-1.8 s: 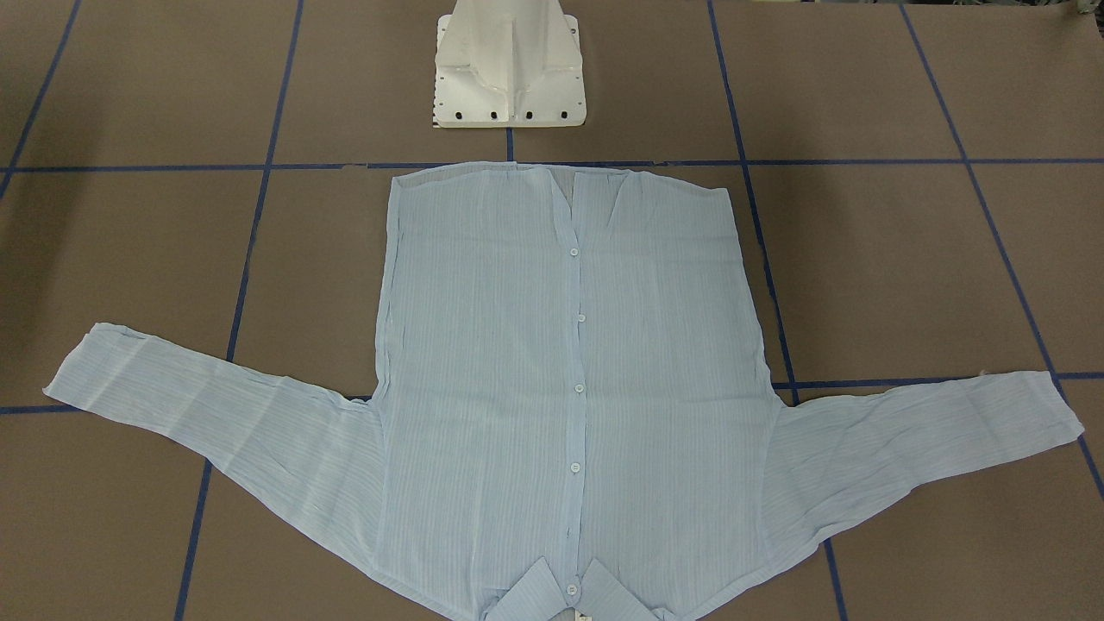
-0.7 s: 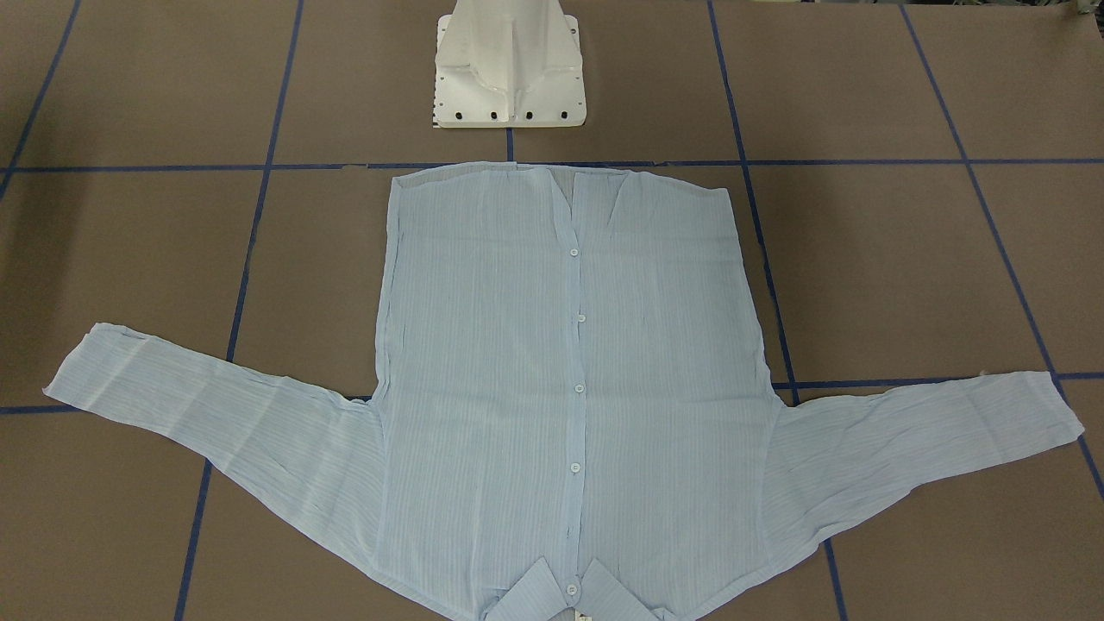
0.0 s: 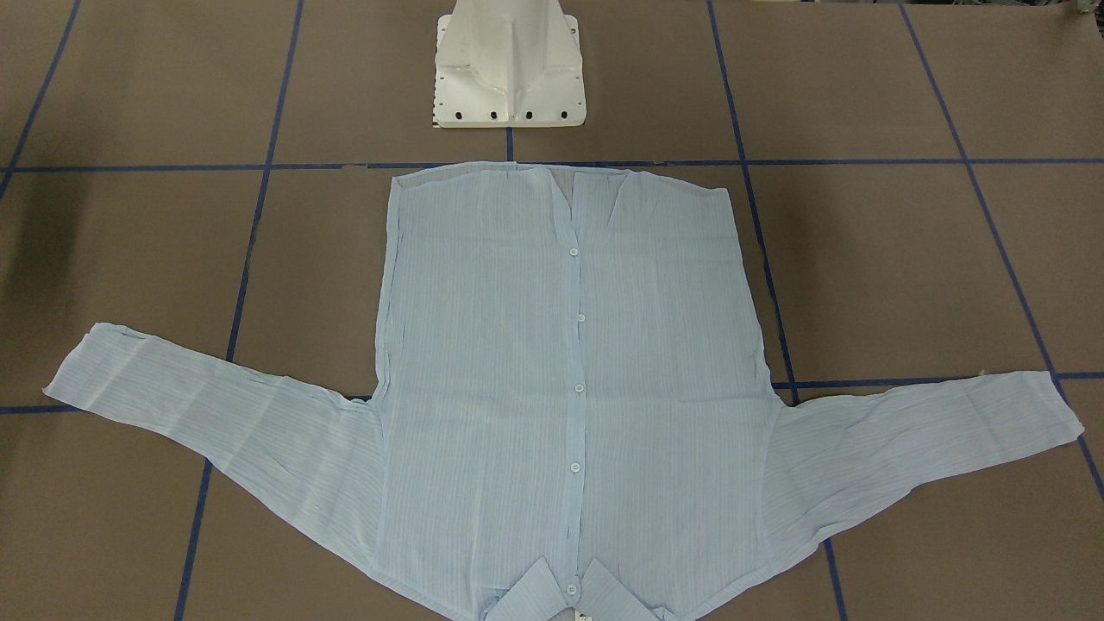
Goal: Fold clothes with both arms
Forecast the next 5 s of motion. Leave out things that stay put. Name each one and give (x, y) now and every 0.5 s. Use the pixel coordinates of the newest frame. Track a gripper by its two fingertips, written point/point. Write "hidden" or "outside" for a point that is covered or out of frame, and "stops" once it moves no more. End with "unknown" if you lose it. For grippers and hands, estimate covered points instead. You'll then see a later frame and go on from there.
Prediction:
light blue button-up shirt: (571, 409) (571, 409) (571, 409) (571, 409) (572, 409) (578, 408) (590, 407) (601, 405) (607, 404) stops
robot's right gripper: outside (68, 360)/(4, 378) (84, 363)/(39, 376) (81, 368)/(62, 373) (69, 369)/(69, 369) (108, 361)/(107, 361) (296, 352)/(296, 352) (543, 336)/(543, 336) (639, 354)/(639, 354) (658, 374)/(658, 375) (734, 352)/(693, 365)

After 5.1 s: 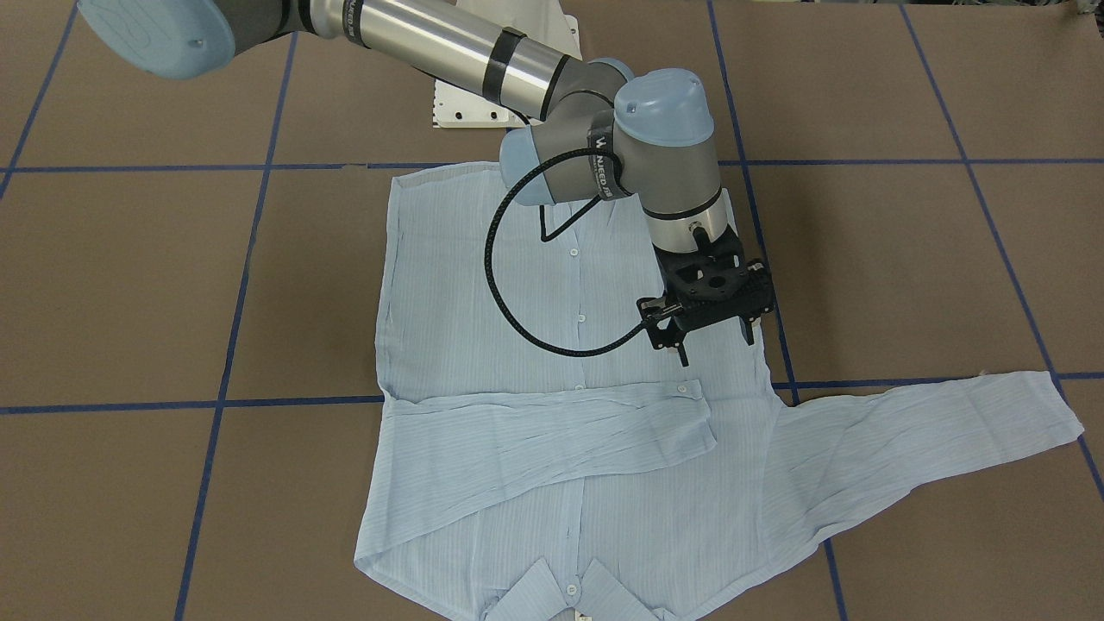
robot's left gripper: outside outside outside/(1095, 370) outside/(1053, 383) (1076, 376)/(1032, 385) (1070, 378)/(1034, 386) (1066, 380)/(1038, 386) (1065, 380)/(1037, 387) (1060, 381)/(1036, 387) (1052, 384)/(1042, 386) (1035, 398)/(1034, 399)
robot's right gripper: (742, 345)/(692, 362) (691, 317)/(617, 332) (555, 308)/(474, 317) (407, 289)/(322, 305) (382, 286)/(296, 303) (383, 285)/(297, 302) (382, 286)/(296, 302) (379, 287)/(293, 304) (376, 289)/(291, 305) stops

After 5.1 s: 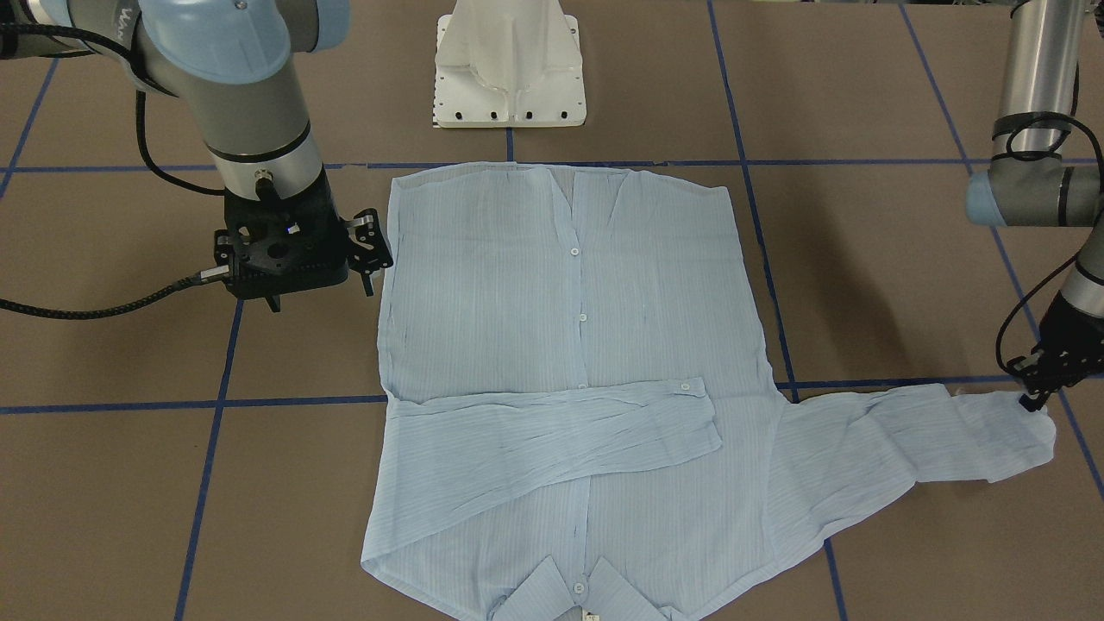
light blue button-up shirt: (614, 404) (611, 405) (605, 405) (592, 402) (580, 399) stops
robot's left gripper: (1029, 406)/(1028, 407) (1002, 433)/(1001, 433) (931, 436)/(930, 436) (758, 412)/(757, 413) (633, 377)/(632, 378) (541, 390)/(540, 391) (486, 365)/(463, 375) (548, 337)/(494, 350) (659, 276)/(601, 279) (719, 260)/(660, 260) (726, 260)/(667, 260)
robot's right gripper: (366, 291)/(281, 305) (328, 276)/(244, 292) (293, 281)/(208, 298) (246, 290)/(162, 309) (233, 294)/(149, 312) (233, 295)/(149, 313) (236, 295)/(151, 313) (250, 290)/(168, 307) (337, 233)/(267, 242) (416, 180)/(356, 185) (418, 184)/(363, 189)

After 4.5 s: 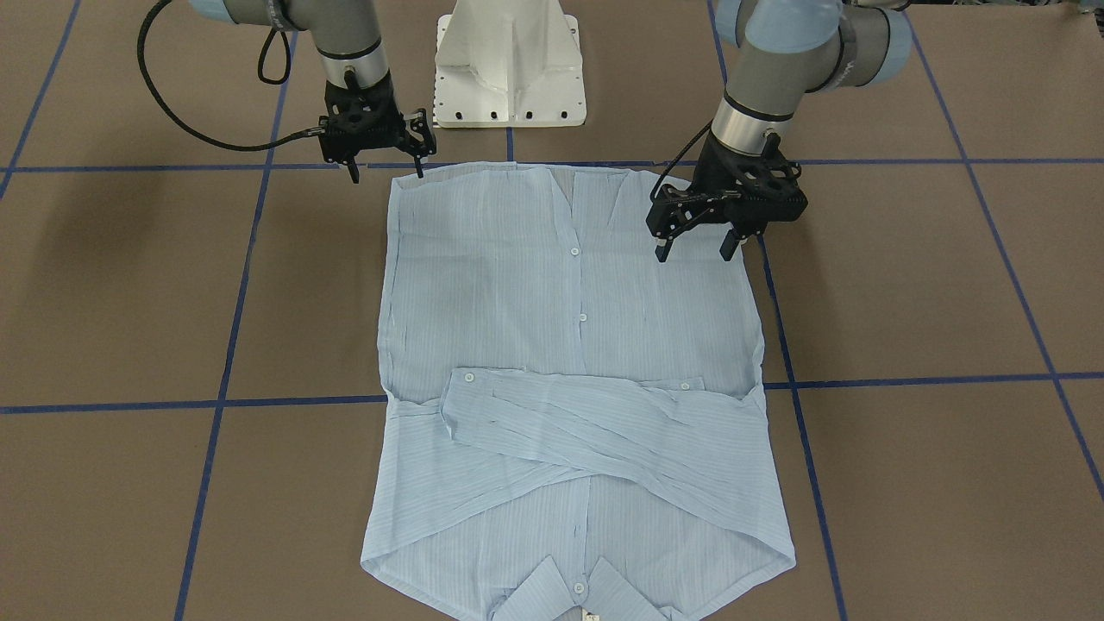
robot's left gripper: (721, 259)/(662, 260) (726, 260)/(667, 260) (728, 261)/(669, 263) (732, 263)/(673, 265) (733, 263)/(675, 266) (759, 257)/(703, 261) (790, 229)/(741, 233) (761, 208)/(717, 214) (734, 206)/(697, 213) (727, 208)/(697, 214) (739, 206)/(709, 212)
robot's right gripper: (418, 178)/(359, 183) (418, 184)/(364, 190) (414, 189)/(371, 193) (408, 191)/(381, 194) (395, 192)/(395, 192) (400, 185)/(399, 185) stops

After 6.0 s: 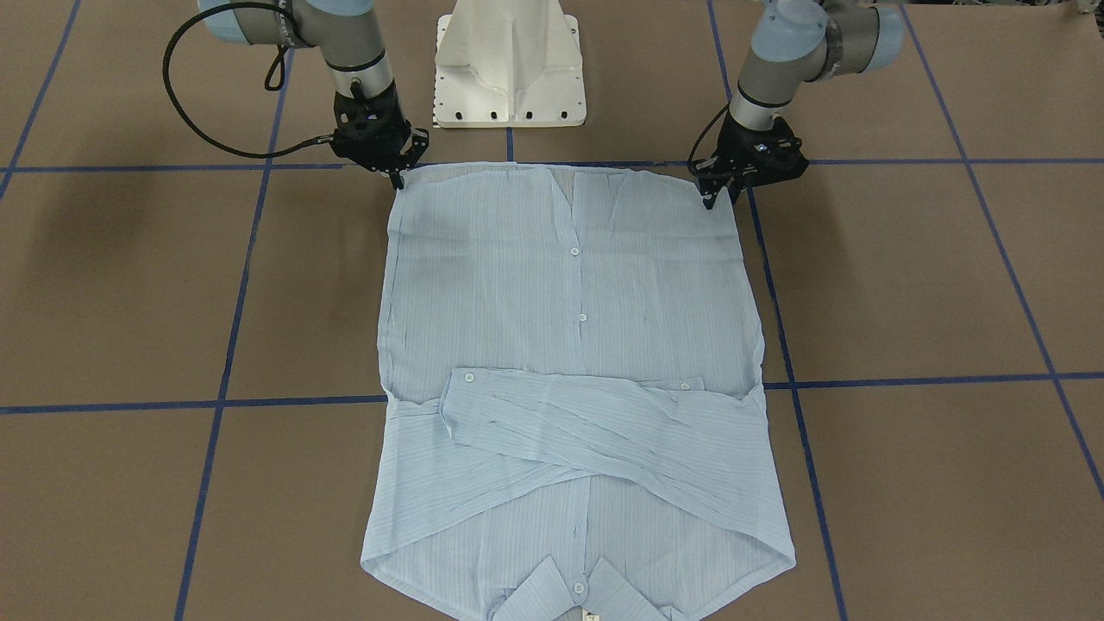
light blue button-up shirt: (576, 398) (576, 398) (576, 398) (576, 399) (576, 401) (575, 404) (576, 420) (577, 443) (579, 467) (580, 475) (580, 478)
robot's left gripper: (729, 203)/(706, 207) (717, 204)/(715, 204) (717, 193)/(716, 193) (721, 186)/(720, 186) (740, 198)/(739, 198) (745, 206)/(744, 206) (766, 259)/(765, 259) (805, 349)/(804, 349) (807, 435)/(806, 435) (816, 477)/(815, 477) (815, 496)/(815, 496)
robot's right gripper: (400, 188)/(400, 188) (400, 189)/(400, 189) (398, 195)/(398, 195) (387, 203)/(387, 203) (384, 203)/(384, 203) (377, 212)/(377, 212) (372, 246)/(371, 246) (364, 319)/(363, 319) (373, 423)/(372, 423) (358, 485)/(357, 485) (358, 512)/(357, 512)

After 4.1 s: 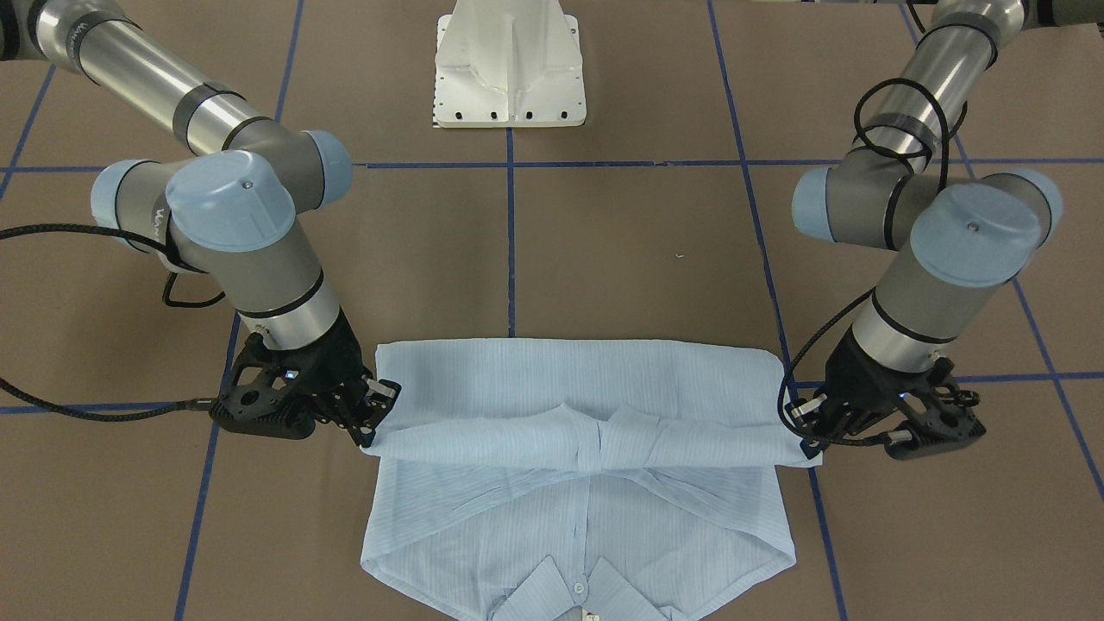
robot's left gripper: (809, 450)/(808, 451) (818, 482)/(817, 482) (813, 499)/(813, 499) (814, 501)/(806, 503) (840, 488)/(785, 502) (850, 468)/(791, 482) (855, 458)/(796, 470) (857, 452)/(798, 463) (861, 446)/(803, 457) stops
robot's right gripper: (369, 440)/(368, 440) (358, 494)/(358, 494) (357, 514)/(356, 514) (371, 511)/(360, 510) (390, 491)/(325, 491) (405, 406)/(338, 413) (406, 372)/(343, 380) (417, 358)/(355, 366) (405, 360)/(364, 365) (401, 359)/(374, 362) (386, 343)/(386, 343)

